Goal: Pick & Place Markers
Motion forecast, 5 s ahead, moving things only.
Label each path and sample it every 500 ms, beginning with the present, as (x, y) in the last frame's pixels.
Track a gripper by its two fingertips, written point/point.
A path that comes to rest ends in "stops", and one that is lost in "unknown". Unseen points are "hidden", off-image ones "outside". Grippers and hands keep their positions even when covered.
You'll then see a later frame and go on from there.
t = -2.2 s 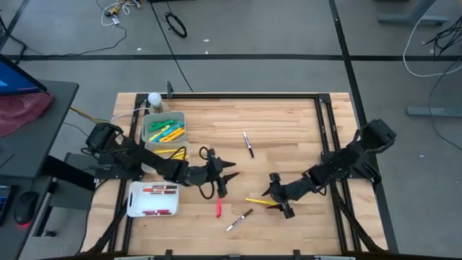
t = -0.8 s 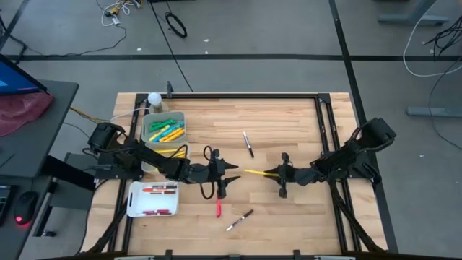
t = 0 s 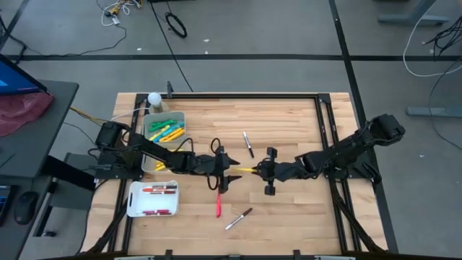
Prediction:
yellow highlighter: (247, 170) (246, 170) (243, 171) (188, 163) (166, 160) (168, 159) (171, 161) stops
robot's left gripper: (240, 164)/(242, 176) (239, 167)/(240, 173) (235, 172)/(235, 174) (171, 163)/(172, 165) (153, 158)/(154, 159) (162, 158)/(163, 159) (165, 154)/(167, 159) (173, 146)/(178, 155) (220, 169)/(220, 180) (221, 187)/(219, 197) (226, 195)/(221, 204)

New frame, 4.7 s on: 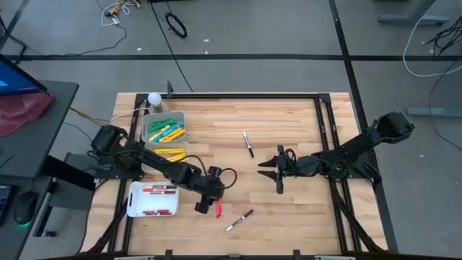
gray marker with dark cap: (248, 144) (248, 144) (248, 144) (248, 144) (247, 142) (241, 128) (248, 113) (253, 104) stops
robot's left gripper: (221, 190)/(218, 200) (231, 193)/(227, 203) (249, 196)/(242, 208) (251, 197)/(244, 209) (247, 193)/(242, 205) (236, 173)/(236, 180) (235, 167)/(236, 173) stops
robot's right gripper: (257, 172)/(258, 166) (257, 171)/(258, 165) (257, 171)/(258, 165) (255, 157)/(259, 148) (248, 155)/(252, 149) (253, 152)/(254, 151) (253, 136)/(256, 131) (255, 110)/(262, 103) (259, 111)/(262, 106) (264, 108)/(264, 106) (263, 109)/(264, 108)

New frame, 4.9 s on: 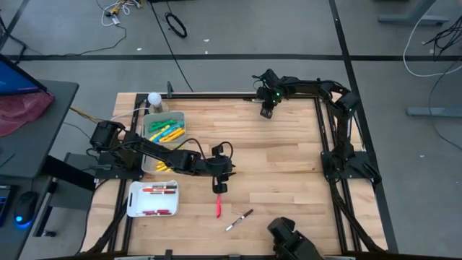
gray marker with dark cap: (255, 101) (255, 101) (255, 101) (255, 102) (254, 112) (253, 136) (251, 154) (248, 162) (247, 163) (233, 163) (193, 157)
robot's left gripper: (235, 167)/(236, 173) (235, 168)/(236, 174) (235, 167)/(236, 174) (235, 168)/(236, 174) (232, 161)/(233, 167) (229, 152)/(231, 158) (240, 156)/(240, 168) (243, 157)/(243, 168) (243, 161)/(243, 164) (230, 162)/(230, 164) (177, 154)/(178, 156)
robot's right gripper: (263, 109)/(264, 107) (265, 115)/(265, 115) (265, 105)/(266, 100) (266, 108)/(267, 104) (271, 112)/(271, 111) (266, 137)/(266, 137) (261, 165)/(261, 165) (258, 165)/(258, 165) (258, 165)/(258, 165) (257, 166)/(257, 162) (257, 166)/(257, 161)

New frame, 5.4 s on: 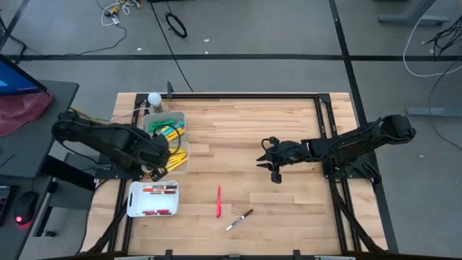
gray marker with dark cap: hidden hidden (151, 195) (148, 205) (151, 200) (153, 195) (155, 200) stops
robot's left gripper: (157, 160)/(158, 162) (148, 179)/(149, 181) (147, 195)/(149, 197) (148, 203)/(149, 205) (150, 200)/(152, 202) (151, 194)/(153, 196) (145, 191)/(153, 199) (195, 181)/(198, 191) (222, 189)/(220, 197) (222, 196)/(214, 204) (222, 193)/(218, 197)

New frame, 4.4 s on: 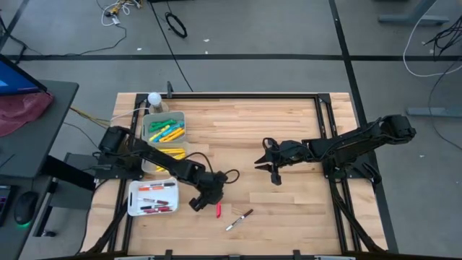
pink highlighter: (219, 201) (222, 201) (226, 200) (212, 176) (194, 155) (165, 152) (164, 152) (163, 155) stops
robot's left gripper: (221, 196)/(214, 204) (222, 194)/(216, 199) (224, 195)/(223, 196) (227, 175)/(227, 177) (190, 157)/(190, 159) (156, 158)/(156, 159) (161, 158)/(162, 160) (162, 159)/(164, 163) (177, 149)/(180, 155) (218, 154)/(220, 160) (223, 177)/(225, 183)
robot's right gripper: (255, 168)/(255, 164) (255, 168)/(255, 164) (255, 168)/(255, 164) (255, 168)/(255, 164) (255, 168)/(255, 164) (254, 167)/(254, 163) (254, 167)/(254, 163) (254, 167)/(254, 163) (254, 189)/(252, 184) (256, 211)/(249, 202) (250, 216)/(246, 209)

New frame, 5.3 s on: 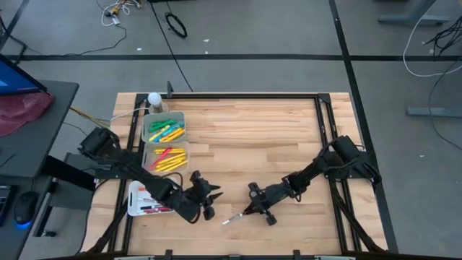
gray marker with brown cap: (238, 216) (240, 212) (243, 208) (245, 204) (218, 203) (205, 213) hidden hidden hidden hidden hidden
robot's left gripper: (221, 187)/(223, 192) (222, 187)/(225, 195) (246, 196)/(247, 213) (245, 199)/(247, 209) (233, 204)/(234, 206) (195, 205)/(197, 208) (216, 221)/(217, 223) (156, 200)/(157, 202) (153, 196)/(154, 198) (152, 197)/(153, 202) (167, 189)/(170, 198)
robot's right gripper: (248, 211)/(247, 210) (259, 219)/(258, 218) (255, 208)/(255, 206) (255, 207)/(255, 205) (256, 211)/(256, 206) stops

